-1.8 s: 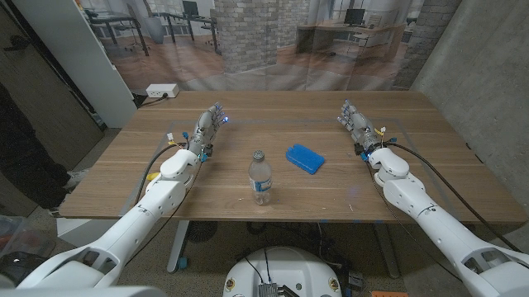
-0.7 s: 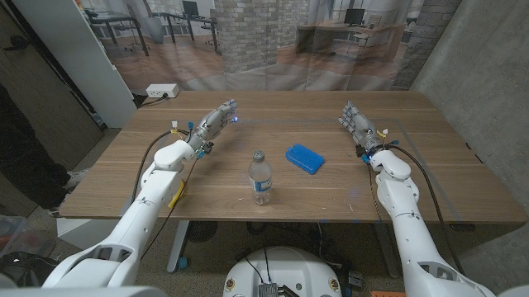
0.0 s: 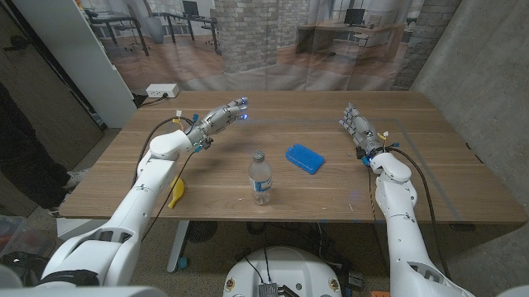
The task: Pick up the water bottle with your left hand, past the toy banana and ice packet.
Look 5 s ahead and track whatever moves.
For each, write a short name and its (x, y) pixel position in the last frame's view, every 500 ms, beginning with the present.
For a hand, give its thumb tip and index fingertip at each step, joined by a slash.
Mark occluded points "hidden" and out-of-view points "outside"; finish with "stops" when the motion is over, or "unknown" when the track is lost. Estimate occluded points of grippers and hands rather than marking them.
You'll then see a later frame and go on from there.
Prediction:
left robot hand: (238, 109)/(246, 98) (246, 111)/(254, 97) (250, 113)/(261, 97) (253, 116)/(267, 98) (251, 125)/(268, 103) (248, 130)/(267, 106) (246, 133)/(269, 107) (244, 138)/(271, 110) (243, 143)/(272, 115) (241, 149)/(273, 120) (243, 153)/(272, 123)

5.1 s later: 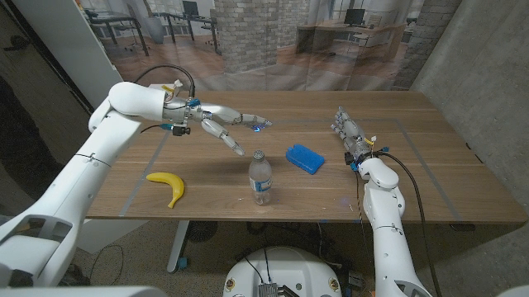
clear plastic water bottle: (260, 178) (260, 178) (260, 178) (261, 178) (262, 177) (265, 174) (264, 175) (264, 174) (264, 166) (265, 158) (265, 149)
left robot hand: (243, 154)/(272, 124) (250, 162)/(281, 134) (252, 167)/(284, 142) (254, 171)/(284, 148) (255, 176)/(283, 153) (259, 177)/(286, 154) (260, 174)/(279, 163) (262, 172)/(277, 163) (264, 165)/(279, 156) (264, 157)/(279, 147) (264, 149)/(278, 137)

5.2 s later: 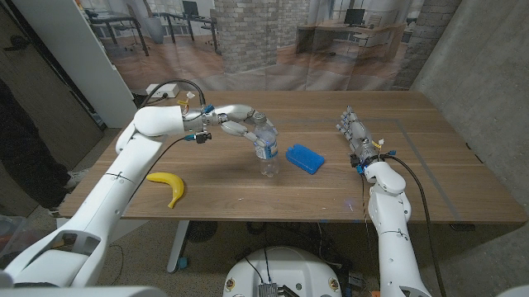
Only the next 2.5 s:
clear plastic water bottle: (265, 146) (265, 135) (266, 125) (266, 116) (266, 106) (265, 101)
left robot hand: (264, 146)/(277, 132) (264, 135)/(277, 122) (265, 125)/(276, 111) (265, 116)/(276, 101) (264, 107)/(275, 92) (264, 101)/(274, 86)

